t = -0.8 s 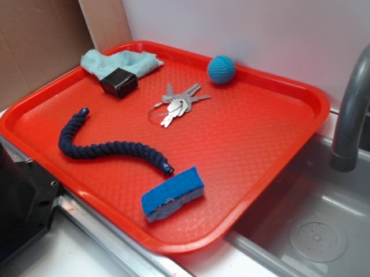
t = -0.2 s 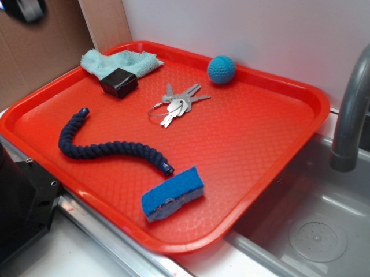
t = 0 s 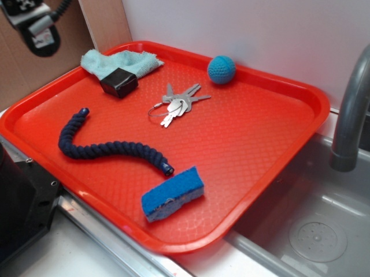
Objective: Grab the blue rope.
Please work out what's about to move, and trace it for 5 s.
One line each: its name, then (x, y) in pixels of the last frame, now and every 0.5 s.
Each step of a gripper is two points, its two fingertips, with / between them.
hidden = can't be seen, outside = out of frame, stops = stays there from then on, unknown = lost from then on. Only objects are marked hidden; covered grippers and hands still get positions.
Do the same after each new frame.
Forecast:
dark blue rope: (106, 148) (106, 148) (106, 148) (106, 148) (106, 148) (106, 148) (106, 148) (106, 148) (106, 148) (112, 146) (118, 141)
robot's right gripper: (40, 32)/(57, 49) (43, 32)/(59, 50) (81, 71)/(65, 102) (115, 108)/(99, 139) (137, 131)/(122, 163) (143, 137)/(130, 165) (139, 138)/(132, 150) (140, 133)/(128, 155) (142, 130)/(126, 159) (161, 140)/(147, 171) (162, 149)/(154, 165)

